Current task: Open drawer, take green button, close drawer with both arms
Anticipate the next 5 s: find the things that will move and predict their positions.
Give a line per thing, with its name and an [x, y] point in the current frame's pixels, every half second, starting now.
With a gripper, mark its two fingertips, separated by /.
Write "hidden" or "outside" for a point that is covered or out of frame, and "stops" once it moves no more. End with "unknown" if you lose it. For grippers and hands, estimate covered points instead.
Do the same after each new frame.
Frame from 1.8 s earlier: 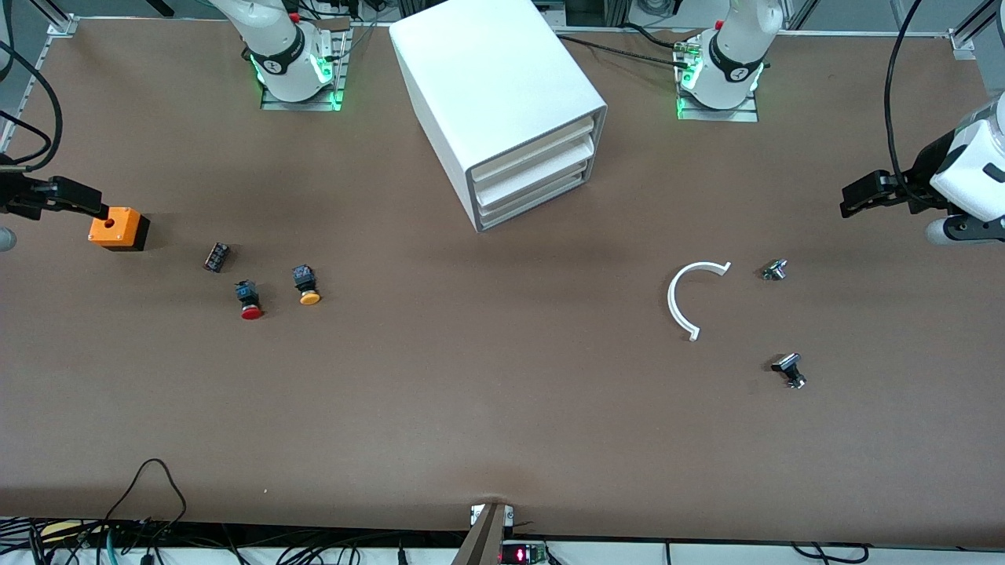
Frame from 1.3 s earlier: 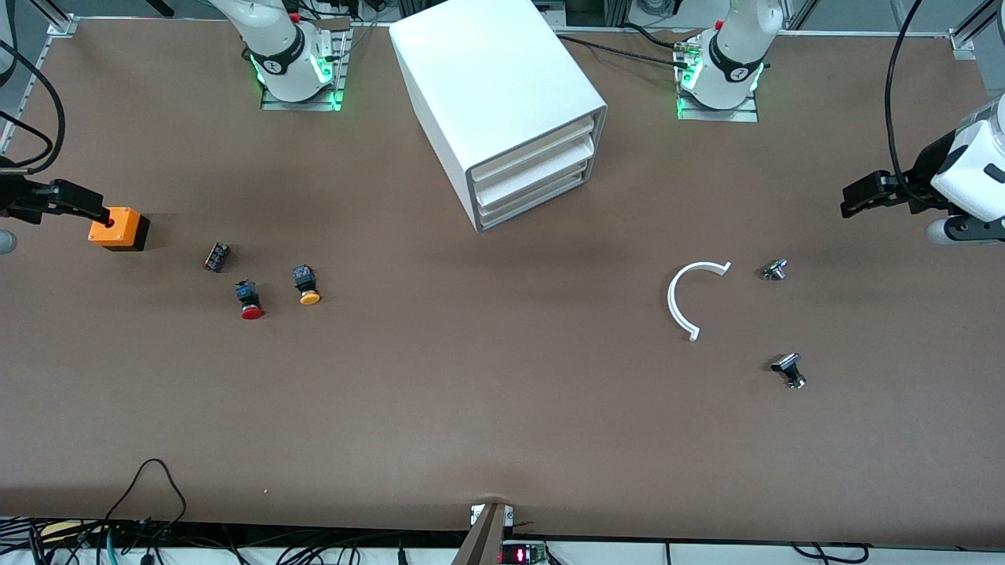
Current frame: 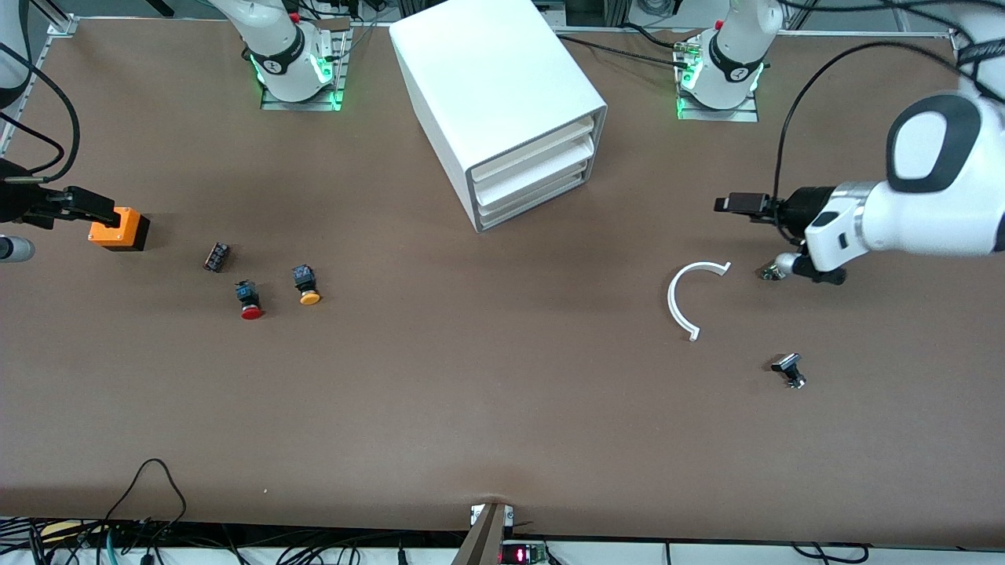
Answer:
white bottom drawer: [510, 154] [510, 154] [510, 154] [510, 154] [510, 154] [510, 154] [510, 154] [510, 154] [514, 160] [524, 175] [533, 191]
robot's left gripper: [715, 205]/[748, 216] [650, 209]/[671, 227] [598, 197]/[614, 218] [585, 200]/[592, 222] [567, 190]/[572, 209] [555, 172]/[559, 190] [549, 168]/[551, 176] [548, 168]/[548, 170] [554, 176]/[555, 178] [565, 192]/[565, 194] [576, 210]/[576, 212]
robot's right gripper: [54, 222]/[116, 222] [57, 223]/[119, 222] [65, 226]/[126, 225] [67, 227]/[128, 225] [68, 227]/[128, 225] [71, 229]/[131, 227] [71, 229]/[131, 227] [71, 231]/[131, 229] [75, 233]/[136, 230] [79, 236]/[139, 232] [111, 247]/[170, 241]

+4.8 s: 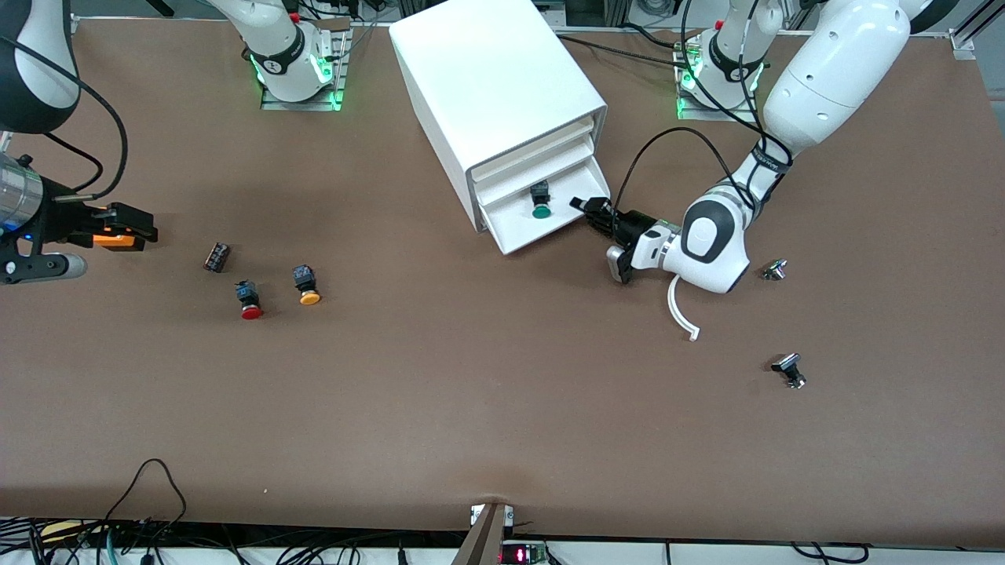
white bottom drawer: [529, 185] [538, 199] [546, 213] [554, 226] [559, 232] stops
green push button: [540, 201] [549, 215] [558, 229] [566, 242] [570, 250] [570, 250] [570, 250] [570, 250] [570, 250] [567, 249] [564, 242]
robot's left gripper: [570, 202]/[571, 204] [582, 220]/[583, 221] [591, 235]/[591, 236] [602, 252]/[605, 258] [634, 266]/[646, 286] [722, 265]/[748, 283] [809, 250]/[858, 259] [849, 222]/[914, 223] [867, 223]/[929, 221] [862, 225]/[924, 223] [859, 227]/[920, 226]
robot's right gripper: [94, 241]/[153, 236] [166, 251]/[224, 239] [278, 255]/[333, 242] [367, 242]/[420, 230] [467, 233]/[517, 221] [519, 241]/[566, 228] [544, 248]/[587, 235] [555, 251]/[592, 238] [555, 253]/[588, 241] [556, 252]/[573, 245] [554, 239]/[572, 232]

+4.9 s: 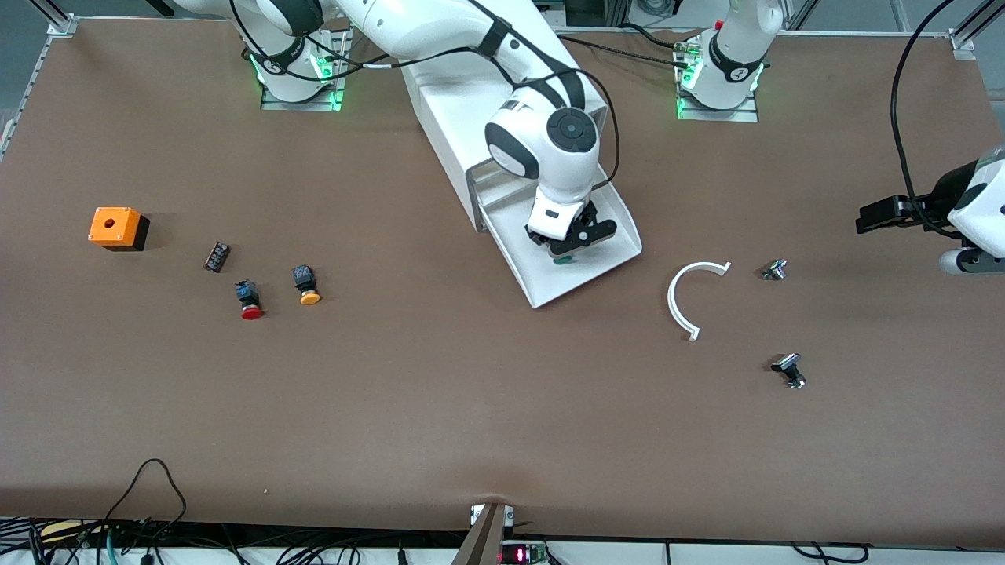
green push button: [562, 248] [566, 228] [483, 232] [364, 282] [352, 282] [340, 281] [334, 278] [348, 263] stops
robot's left gripper: [859, 227]/[921, 226] [857, 230]/[918, 228] [860, 231]/[921, 231] [859, 234]/[919, 231] [847, 248]/[904, 239] [848, 252]/[905, 243] [848, 252]/[905, 243] [833, 265]/[888, 253] [799, 284]/[850, 267] [736, 305]/[781, 283] [676, 323]/[715, 297]
robot's right gripper: [549, 246]/[567, 239] [553, 224]/[572, 215] [468, 227]/[489, 213] [346, 281]/[367, 264] [283, 328]/[302, 311] [299, 298]/[316, 285] [323, 277]/[338, 265] [339, 266]/[353, 255] [333, 270]/[359, 250] [306, 276]/[342, 249] [232, 273]/[277, 242]

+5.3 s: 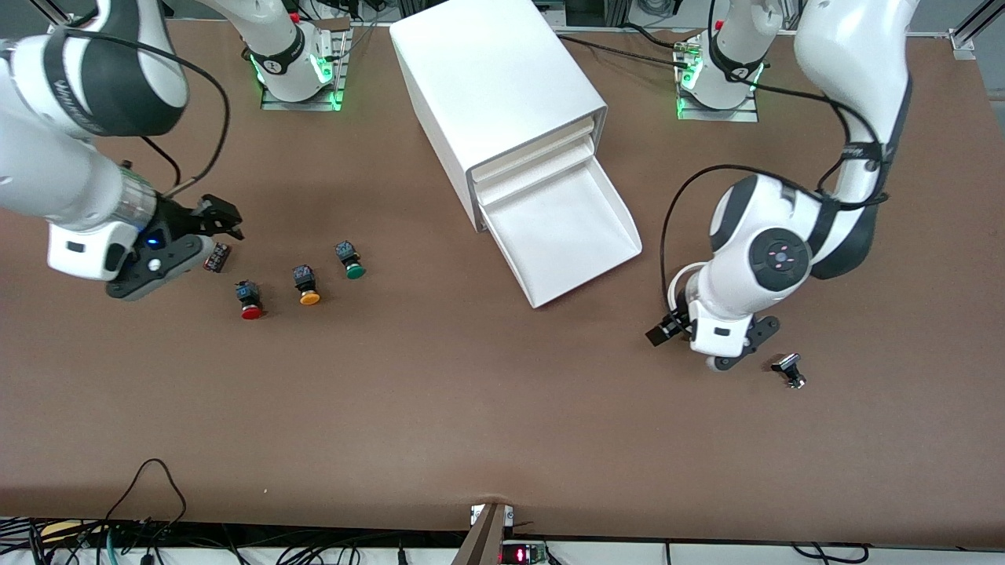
white bottom drawer: [559, 232] [559, 232] [559, 232] [558, 232] [545, 210] [528, 182] [516, 162] [510, 154] stops
robot's left gripper: [654, 334]/[691, 307] [624, 338]/[658, 313] [596, 326]/[630, 303] [575, 303]/[609, 281] [557, 284]/[590, 262] [538, 247]/[571, 227] [521, 222]/[554, 201] [527, 228]/[560, 207] [602, 285]/[639, 265] [688, 283]/[733, 261] [783, 253]/[838, 235]
robot's right gripper: [186, 265]/[236, 236] [125, 253]/[180, 227] [95, 240]/[152, 216] [88, 240]/[147, 217] [92, 241]/[151, 218] stops

